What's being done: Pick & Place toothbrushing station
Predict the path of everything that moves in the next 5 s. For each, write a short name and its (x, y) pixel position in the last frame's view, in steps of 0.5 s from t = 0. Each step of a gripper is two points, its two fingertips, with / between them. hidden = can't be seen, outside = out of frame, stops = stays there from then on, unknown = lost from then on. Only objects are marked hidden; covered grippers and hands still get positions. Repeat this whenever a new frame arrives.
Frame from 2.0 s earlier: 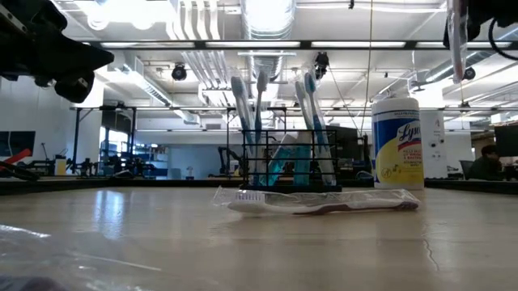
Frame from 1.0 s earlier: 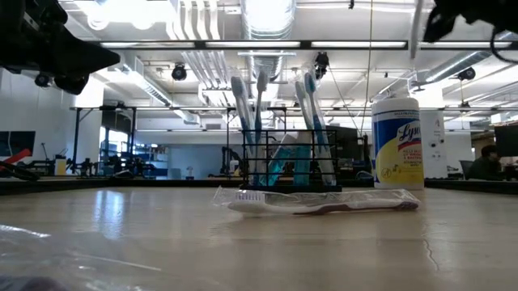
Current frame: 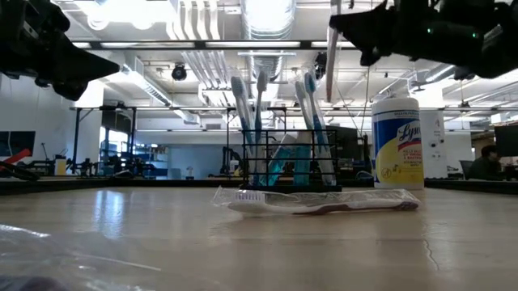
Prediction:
orange toothbrush in plastic wrap: (333, 45) (318, 85) (320, 105) (319, 124) (324, 126) stops
robot's left gripper: (114, 68)/(114, 68) (114, 71)/(114, 70) (115, 73)/(115, 73) (115, 73)/(115, 72) (115, 73)/(115, 72) (115, 72)/(115, 72) (115, 72)/(115, 72) (115, 68)/(115, 68) (113, 62)/(113, 62) (113, 57)/(113, 57) (113, 63)/(113, 62)
robot's right gripper: (330, 19)/(330, 19) (312, 62)/(312, 63) (313, 86)/(313, 86) (310, 107)/(310, 107) (315, 114)/(316, 114) (315, 119)/(319, 120) (321, 61)/(325, 69) outside outside (406, 3)/(406, 4) (402, 58)/(397, 60)

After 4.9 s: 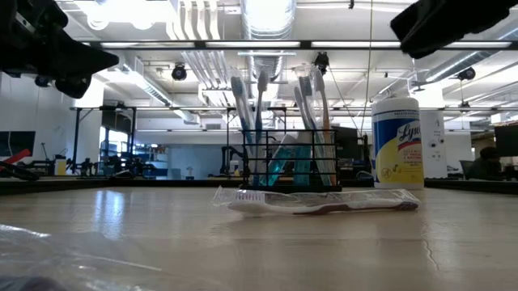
maroon toothbrush in plastic wrap: (320, 202) (320, 202) (320, 202) (320, 202) (323, 203) (318, 184) (301, 88) (305, 10) (298, 11) (291, 12) (287, 13)
robot's left gripper: (113, 60)/(113, 60) (112, 68)/(112, 67) (112, 68)/(111, 67) (112, 68)/(112, 67) (112, 68)/(112, 67) (113, 68)/(112, 67) (109, 32)/(108, 31) (106, 2)/outside outside outside outside
robot's right gripper: (406, 45)/(404, 46) (386, 80)/(364, 85) (366, 166)/(344, 160) (364, 189)/(344, 183) (354, 210)/(339, 203) (347, 204)/(346, 203) (278, 25)/(278, 26) outside outside outside outside

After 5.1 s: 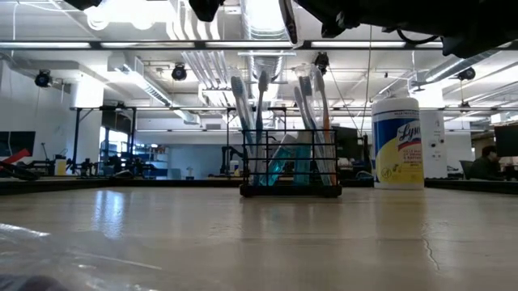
maroon toothbrush in plastic wrap: (287, 14) (286, 15) (256, 8) (195, 19) (135, 30) (123, 29) (142, 20) (179, 28) (240, 63) (253, 80) (258, 81)
robot's left gripper: outside outside outside outside (107, 12)/(105, 11) (102, 32)/(101, 31) (117, 7)/(117, 5) (185, 7)/(185, 6) (237, 46)/(236, 45) (251, 61)/(251, 60) (257, 76)/(257, 76)
robot's right gripper: outside outside outside outside outside (407, 2)/(406, 3) (406, 4)/(405, 5) (400, 8)/(399, 8) (399, 10)/(399, 11) stops

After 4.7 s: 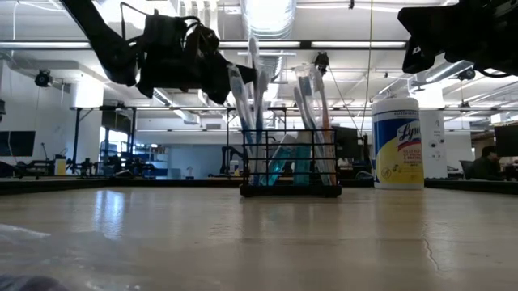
maroon toothbrush in plastic wrap: (258, 87) (258, 76) (258, 65) (240, 45) (216, 49) (229, 73) (248, 103) (253, 125) stops
robot's left gripper: (255, 71)/(255, 70) (258, 78)/(258, 78) (261, 62)/(261, 62) (237, 23)/(237, 23) (207, 35)/(206, 35) (234, 59)/(233, 59) (251, 91)/(250, 91) (255, 119)/(255, 119) (255, 113)/(254, 113) (254, 94)/(251, 91) (188, 28)/(174, 12)

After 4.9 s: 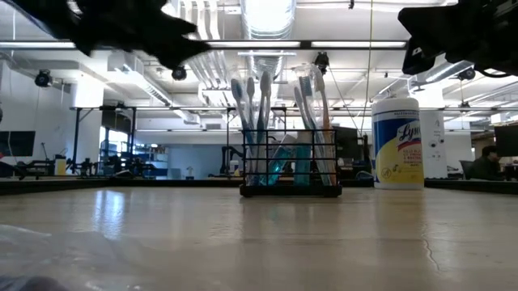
purple toothbrush in plastic wrap: (57, 268) (57, 268) (57, 268) (57, 268) (57, 268) (57, 268) (57, 268) (57, 268) (82, 262) (97, 259) hidden
robot's left gripper: (211, 42)/(198, 26) (126, 15)/(125, 14) (114, 52)/(114, 51) (119, 72)/(119, 72) (121, 74)/(120, 73) (121, 71)/(120, 70) (121, 71)/(120, 70) (121, 71)/(121, 70) (122, 72)/(121, 71) (124, 75)/(124, 74) (125, 74)/(125, 74)
robot's right gripper: (399, 13)/(398, 14) (397, 16)/(396, 16) (395, 24)/(395, 24) (377, 42)/(376, 43) (309, 41)/(309, 42) outside (61, 41)/(95, 65) outside/(88, 175) outside/(95, 250) (81, 244)/(86, 244) (125, 21)/(125, 21)

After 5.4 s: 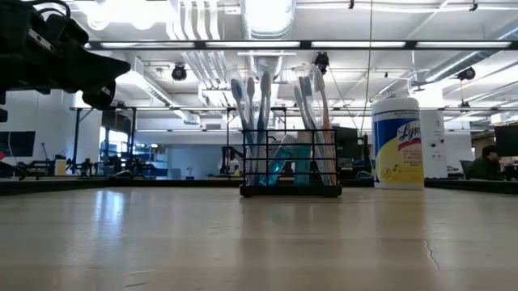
purple toothbrush in plastic wrap: hidden hidden (387, 40) (390, 47) (396, 57) (407, 66) (415, 74) (415, 42) (389, 42) (355, 65) (321, 91)
robot's left gripper: (126, 74)/(125, 74) (126, 74)/(125, 74) (132, 81)/(132, 80) stops
robot's right gripper: outside outside outside (388, 24)/(388, 24) (385, 35)/(385, 35) (397, 42)/(397, 42) (406, 56)/(406, 56) (410, 29)/(410, 29) (391, 13)/(391, 13) (347, 42)/(347, 43) (308, 66)/(308, 66)

